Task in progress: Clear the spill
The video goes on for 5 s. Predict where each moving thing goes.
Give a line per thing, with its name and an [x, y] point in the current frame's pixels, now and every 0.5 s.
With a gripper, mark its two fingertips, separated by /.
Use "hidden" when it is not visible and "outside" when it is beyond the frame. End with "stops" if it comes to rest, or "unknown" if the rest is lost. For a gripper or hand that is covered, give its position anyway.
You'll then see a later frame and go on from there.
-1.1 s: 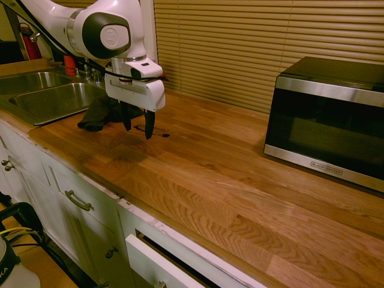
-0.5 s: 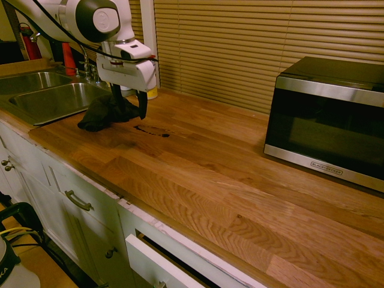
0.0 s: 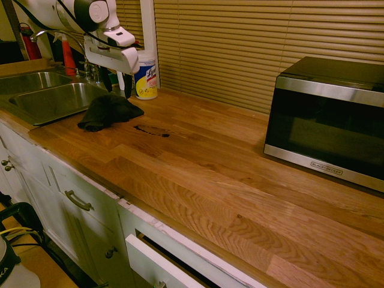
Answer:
dark cloth: [109, 112] [109, 112] [109, 112] [109, 112] [109, 112] [109, 113] [113, 114] [119, 115] [129, 119] [147, 125] [168, 133]
robot gripper with black fingers: [110, 92]/[128, 99] [97, 82]/[116, 88] [92, 88]/[110, 94] [96, 96]/[113, 101] [99, 103]/[115, 108] [103, 106]/[114, 110] [110, 107]/[118, 110] [120, 108]/[127, 111] [132, 111]/[140, 113] [151, 116]/[159, 119] [174, 123]/[182, 125]

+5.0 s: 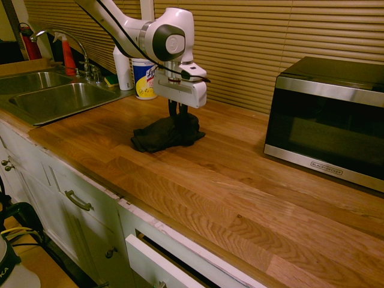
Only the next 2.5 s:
dark cloth: [168, 133] [161, 129] [137, 121] [128, 118] [118, 114] [112, 112]
robot gripper with black fingers: [174, 123]/[182, 125] [157, 118]/[165, 121] [128, 113]/[136, 115] [118, 110]/[126, 111] [109, 106]/[116, 108] [103, 104]/[110, 106]

